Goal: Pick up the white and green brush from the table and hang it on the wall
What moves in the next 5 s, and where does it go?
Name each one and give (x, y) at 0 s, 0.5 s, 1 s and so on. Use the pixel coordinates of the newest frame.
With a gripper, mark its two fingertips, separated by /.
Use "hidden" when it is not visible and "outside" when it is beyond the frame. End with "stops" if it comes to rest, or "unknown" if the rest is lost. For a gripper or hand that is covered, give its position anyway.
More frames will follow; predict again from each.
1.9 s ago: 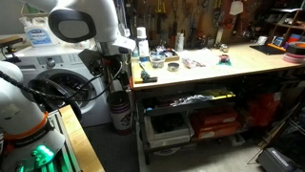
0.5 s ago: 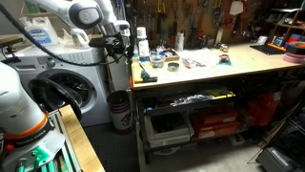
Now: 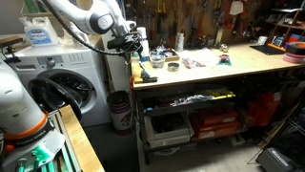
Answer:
white and green brush: (143, 73) (143, 73) (143, 73) (142, 72) (140, 72) (136, 67) (132, 63) (129, 58) (126, 52) (122, 44) (118, 34)
gripper: (141, 57)/(128, 60) (144, 58)/(132, 62) (147, 63)/(135, 65) (149, 65)/(137, 67) (145, 69)/(139, 70) (143, 69)/(141, 69) (140, 59)/(138, 60) (132, 50)/(130, 51) (128, 44)/(126, 45) (123, 32)/(120, 33) (119, 20)/(116, 20)

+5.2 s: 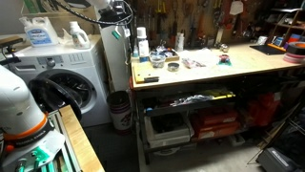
white and green brush: (117, 31) (116, 27) (116, 26) (117, 25) (117, 24) (117, 23) (118, 22) stops
gripper: (118, 16)/(115, 17) (117, 12)/(114, 13) (117, 10)/(114, 11) (117, 9)/(114, 10) (117, 8)/(114, 8) (117, 5)/(115, 6) (123, 5)/(121, 6) (124, 7)/(121, 7) (124, 8)/(121, 8) (123, 9)/(121, 9) (124, 11)/(121, 11)

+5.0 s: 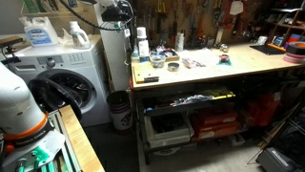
gripper: (124, 11)/(121, 11) (125, 12)/(121, 12) (130, 12)/(118, 14) (130, 18)/(117, 20) (125, 25)/(112, 27) (123, 24)/(109, 27) (112, 12)/(97, 15) (95, 2)/(79, 5) outside outside outside

